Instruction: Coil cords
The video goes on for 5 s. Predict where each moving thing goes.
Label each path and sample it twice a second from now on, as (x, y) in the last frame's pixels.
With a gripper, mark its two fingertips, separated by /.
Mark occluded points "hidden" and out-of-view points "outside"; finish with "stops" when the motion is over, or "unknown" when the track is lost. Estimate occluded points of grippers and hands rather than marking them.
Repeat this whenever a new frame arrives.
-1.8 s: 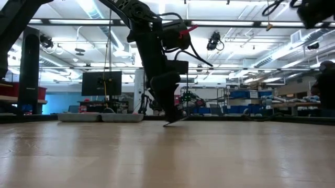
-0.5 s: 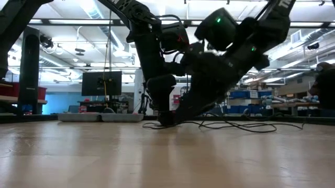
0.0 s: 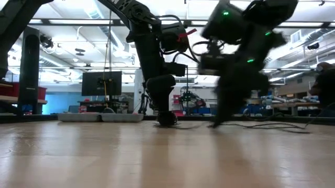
black cord spool: (167, 119) (177, 113) (182, 111) (174, 115) (169, 117) (169, 117) (169, 117) (169, 117) (169, 117) (168, 114) (167, 113)
black cord: (254, 125) (285, 110) (289, 112) (268, 108) (255, 110) (255, 121) (255, 126) stops
robot's left gripper: (161, 111)/(166, 117) (165, 110)/(170, 115) (167, 107)/(173, 112) (158, 103)/(164, 109) (158, 101)/(163, 107) (147, 88)/(155, 87) (150, 78)/(160, 77) (156, 90)/(167, 88) (167, 101)/(177, 104) (160, 113)/(168, 116) (159, 109)/(166, 107)
robot's right gripper: (213, 132)/(213, 132) (306, 77)/(306, 77) outside (303, 30)/(303, 30) (247, 56)/(247, 56) (211, 91)/(212, 91) (189, 89)/(194, 90) (190, 92)/(196, 93) (193, 95)/(199, 96) (196, 100)/(201, 101) (209, 111)/(213, 112)

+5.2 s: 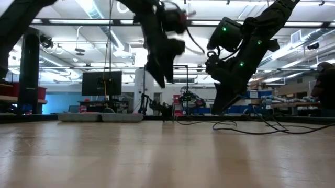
black cord spool: (167, 113) (167, 113) (167, 113) (167, 113) (167, 113) (167, 113) (167, 113) (169, 113) (176, 116) (182, 118) (180, 118)
robot's left gripper: (163, 91)/(170, 86) (152, 81)/(166, 83) (154, 91)/(169, 89) (150, 97)/(166, 96) (154, 98)/(170, 95) (157, 105)/(170, 103) (162, 103)/(168, 102) (163, 108)/(167, 107) (176, 103)/(177, 103) (177, 112)/(177, 112) (175, 110)/(177, 104)
robot's right gripper: (213, 114)/(217, 114) (212, 113)/(216, 113) (209, 111)/(213, 111) (208, 110)/(212, 111) (206, 109)/(210, 110) (206, 109)/(210, 110) (206, 109)/(210, 110) (206, 109)/(210, 110) (233, 123)/(235, 122) (243, 125)/(243, 126) (234, 121)/(235, 123)

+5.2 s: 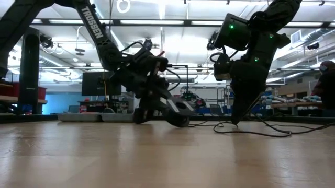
black cord spool: (178, 119) (174, 119) (174, 119) (174, 119) (174, 119) (174, 119) (174, 119) (174, 119) (173, 119) (166, 119) (158, 119)
black cord: (260, 127) (254, 127) (254, 127) (254, 127) (254, 127) (254, 127) (254, 127) (254, 127) (254, 127) (253, 127) (251, 127)
gray tray: (122, 118) (116, 118) (118, 118) (120, 118) stops
robot's left gripper: (171, 111)/(174, 103) (160, 115)/(163, 108) (163, 88)/(166, 85) (164, 90)/(167, 87) (163, 87)/(167, 85) (170, 80)/(174, 78) (163, 86)/(171, 82) (165, 100)/(172, 97) (166, 111)/(172, 111) (160, 116)/(166, 117) (150, 118)/(155, 119)
robot's right gripper: (234, 121)/(235, 123) (234, 121)/(235, 123) (231, 120)/(232, 122) (228, 119)/(229, 121) (223, 116)/(225, 119) (222, 116)/(223, 118) (221, 116)/(223, 118) (218, 113)/(219, 116) (217, 113)/(219, 115) (201, 98)/(202, 101) (183, 111)/(182, 108)

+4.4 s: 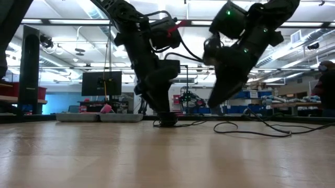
black cord spool: (168, 119) (160, 119) (152, 119) (149, 120) (150, 120) (153, 120) (155, 120) (154, 120) (152, 120) (151, 120) (149, 119)
black cord: (253, 127) (251, 127) (250, 127) (249, 126) (249, 124) (249, 123) (249, 123) (249, 123) (249, 122) (250, 121) (252, 120)
robot's left gripper: (162, 116)/(169, 116) (151, 118)/(156, 119) (148, 119)/(152, 120) (145, 119)/(150, 121) (146, 118)/(150, 120) (152, 117)/(157, 119) (152, 117)/(157, 119) (153, 116)/(159, 118) (149, 119)/(154, 119) (146, 116)/(152, 116) (146, 116)/(151, 117)
robot's right gripper: (210, 106)/(212, 109) (185, 102)/(184, 99) (167, 118)/(166, 116) (177, 122)/(177, 122) (204, 97)/(204, 97) (222, 91)/(222, 91) (203, 103)/(204, 100) (201, 108)/(202, 105) (203, 109)/(203, 109) (204, 98)/(204, 98) (228, 91)/(228, 91)

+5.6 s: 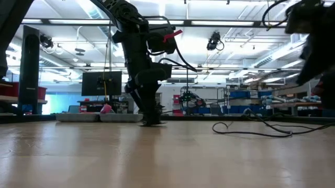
black cord spool: (151, 118) (150, 118) (150, 118) (150, 119) (152, 119) (156, 119) (160, 119) (172, 119) (181, 119) stops
black cord: (259, 118) (262, 119) (255, 126) (253, 127) (255, 127) (259, 126) (264, 125) (267, 124) (270, 123) stops
robot's left gripper: (146, 116)/(151, 117) (145, 116)/(151, 117) (146, 116)/(151, 117) (146, 116)/(151, 117) (146, 116)/(151, 117) (142, 117)/(147, 118) (145, 112)/(150, 112) (152, 108)/(158, 108) (175, 102)/(182, 99) (175, 105)/(182, 105) (174, 111)/(180, 110)
robot's right gripper: (297, 84)/(297, 84) outside (258, 53)/(259, 55) (192, 104)/(192, 106) (178, 125)/(177, 126) (198, 129)/(198, 129) (280, 120)/(280, 120) outside outside stops

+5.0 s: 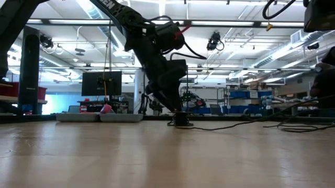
black cord spool: (181, 119) (180, 119) (179, 119) (179, 119) (177, 119) (173, 119) (167, 119) stops
black cord: (270, 123) (273, 124) (267, 102) (265, 113) (263, 122) (262, 126) (272, 128) (272, 124) (260, 122) (257, 125) (255, 125)
robot's left gripper: (174, 111)/(180, 110) (171, 112)/(177, 112) (170, 112)/(177, 112) (170, 112)/(176, 112) (169, 113)/(176, 113) (169, 113)/(175, 113) (163, 116)/(169, 116) stops
robot's right gripper: outside outside (273, 37)/(273, 38) (220, 73)/(221, 74) (180, 115)/(185, 114) (189, 133)/(190, 133) (279, 125)/(279, 125) (318, 93)/(317, 93) (220, 99)/(222, 98) (192, 128)/(196, 127) (192, 128)/(196, 127)

